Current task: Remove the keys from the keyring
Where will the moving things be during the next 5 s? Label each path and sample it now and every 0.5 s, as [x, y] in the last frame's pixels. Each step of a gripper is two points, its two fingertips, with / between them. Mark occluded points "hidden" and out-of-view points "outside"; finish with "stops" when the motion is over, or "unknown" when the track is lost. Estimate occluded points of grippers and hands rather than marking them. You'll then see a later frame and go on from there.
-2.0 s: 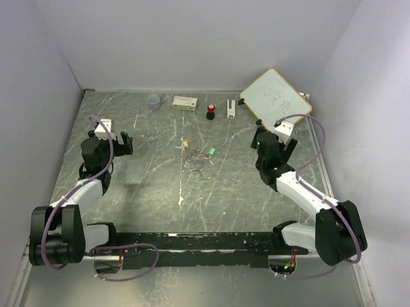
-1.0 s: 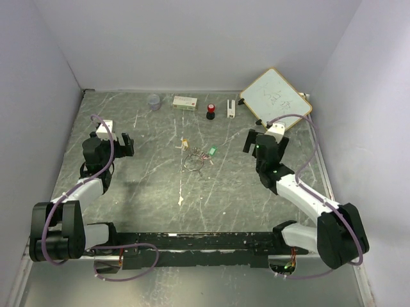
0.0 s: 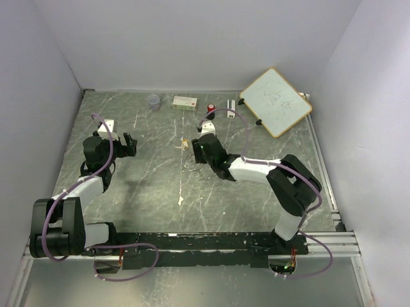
robot's right gripper: [196, 152]/[206, 149] [205, 149]/[215, 147] [208, 159]/[217, 158] [207, 157]/[216, 155] [193, 139]/[201, 136] [185, 145]/[193, 142] [179, 149]/[188, 144] [179, 149]/[187, 144] [181, 146]/[185, 144] [183, 144]/[183, 143] [187, 144]/[187, 144]

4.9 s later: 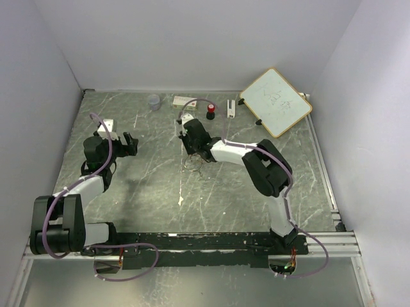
large metal keyring: [193, 162] [191, 150] [189, 138] [188, 137] [190, 138] [194, 142] [194, 141] [193, 140] [194, 141] [185, 132] [177, 125]
key with yellow tag: hidden hidden hidden [193, 127] [194, 128] [196, 130] [196, 130] [195, 129] [196, 130] [199, 136] [197, 131]
key with green tag: hidden hidden [184, 149] [189, 151] [196, 154] [194, 154] [196, 153] [194, 153] [190, 154] [184, 144] [177, 137]
robot's left gripper: [119, 138]/[137, 140] [136, 136]/[151, 141] [164, 129]/[174, 142] [176, 127]/[184, 142] [186, 132]/[192, 147] [187, 123]/[194, 139] [185, 128]/[192, 141] [188, 136]/[188, 136] [188, 139]/[188, 139] [178, 128]/[178, 128] [170, 123]/[170, 123]
robot's right gripper: [186, 146]/[187, 145] [186, 130]/[187, 130] [187, 115]/[188, 115] [192, 112]/[193, 112] [192, 115]/[193, 114] [195, 117]/[195, 117] [194, 117]/[195, 117] [194, 117]/[195, 117] [194, 117]/[195, 117] [200, 124]/[200, 124] [204, 129]/[205, 128]

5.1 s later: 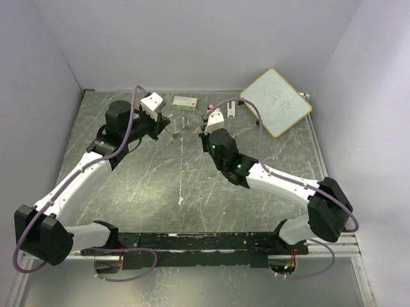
large metal keyring: [176, 124] [170, 116] [172, 118] [176, 120] [179, 122] [181, 124] [181, 124] [181, 124] [179, 123] [176, 123] [191, 133]
key with yellow tag: [197, 130] [183, 137] [183, 127] [186, 133] [190, 135] [193, 136] [194, 136] [193, 136] [192, 134] [200, 127] hidden
key with green tag: [176, 136] [177, 132] [177, 136] [176, 134] [178, 136] [181, 137] [181, 138] [181, 137] [179, 137] [177, 136] [183, 150]
robot's left gripper: [170, 121]/[170, 121] [164, 112]/[164, 112] [167, 114]/[167, 114] [172, 116]/[172, 116] [175, 119]/[175, 119] [175, 120]/[175, 120] [176, 121]/[176, 121] [175, 120]/[175, 120] [174, 119]/[174, 119] [168, 117]/[168, 117] [170, 119]/[180, 127]
robot's right gripper: [204, 130]/[206, 130] [200, 147]/[215, 140] [197, 143]/[208, 136] [190, 142]/[200, 136] [188, 139]/[198, 132] [190, 138]/[199, 132] [190, 138]/[197, 133] [188, 138]/[194, 133] [190, 135]/[191, 134] [199, 129]/[200, 128] [212, 130]/[213, 129]

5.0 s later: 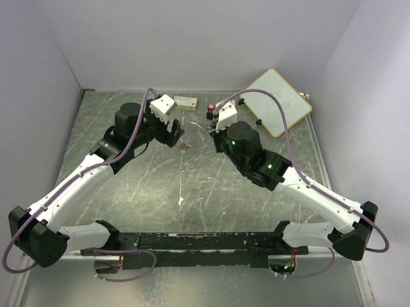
large metal keyring: [192, 134] [194, 135] [202, 137] [191, 142] [190, 146] hidden hidden hidden hidden hidden hidden
key with green tag: [184, 151] [185, 145] hidden [191, 155] [195, 157] hidden hidden [200, 161] hidden hidden hidden
robot's left gripper: [169, 117]/[183, 130] [173, 118]/[188, 131] [181, 123]/[193, 139] [188, 124]/[198, 140] [194, 130]/[200, 144] [195, 131]/[201, 145] [199, 138]/[201, 144] [199, 138]/[201, 144] [199, 137]/[201, 144] stops
robot's right gripper: [213, 129]/[214, 128] [210, 127]/[211, 126] [209, 127]/[210, 127] [207, 131]/[208, 131] [206, 133]/[207, 133] [204, 135]/[205, 134] [203, 135]/[204, 134] [202, 135]/[203, 134] [202, 136]/[203, 135] stops

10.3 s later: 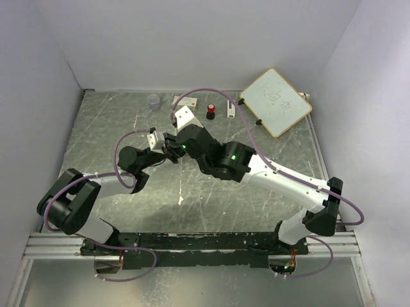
large metal keyring: hidden hidden hidden hidden hidden [182, 136] [181, 139] [181, 144] stops
key with green tag: hidden [197, 162] hidden hidden hidden [184, 149] [182, 152] [181, 159] [180, 161] [184, 159] [187, 157]
robot's left gripper: [199, 140]/[199, 140] [197, 138]/[197, 138] [197, 138]/[197, 138] [195, 136]/[195, 136] [189, 137]/[189, 137] [182, 128]/[182, 128] [179, 130]/[179, 130] [182, 138]/[182, 138] [182, 138]/[182, 138] [182, 138]/[182, 138] [182, 133]/[182, 133]
robot's right gripper: [200, 138]/[201, 137] [200, 143]/[201, 142] [201, 145]/[202, 144] [196, 145]/[197, 144] [194, 146]/[195, 146] [196, 152]/[197, 151] [217, 137]/[218, 137] [231, 145]/[232, 145] [225, 148]/[228, 147] [224, 142]/[229, 141] [214, 157]/[218, 154]

